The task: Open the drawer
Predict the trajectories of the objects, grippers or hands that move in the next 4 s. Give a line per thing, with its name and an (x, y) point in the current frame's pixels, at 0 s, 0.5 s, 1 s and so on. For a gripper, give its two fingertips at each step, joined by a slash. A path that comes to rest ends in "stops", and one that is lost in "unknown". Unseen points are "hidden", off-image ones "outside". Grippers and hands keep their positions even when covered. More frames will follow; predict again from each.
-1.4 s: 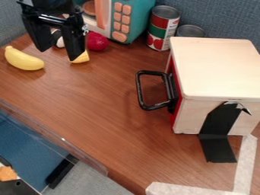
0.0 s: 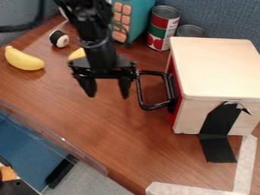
wooden drawer with red front: (201, 92) (201, 92) (201, 92) (201, 92) (186, 90) (165, 89) (156, 89) (150, 90) (144, 91)
black robot gripper: (92, 97)/(125, 98) (117, 89)/(150, 86) (124, 96)/(155, 92) (129, 107)/(145, 106) (117, 104)/(127, 103) (99, 99)/(107, 99) (87, 97)/(101, 98) (77, 96)/(97, 98) (67, 95)/(94, 97)

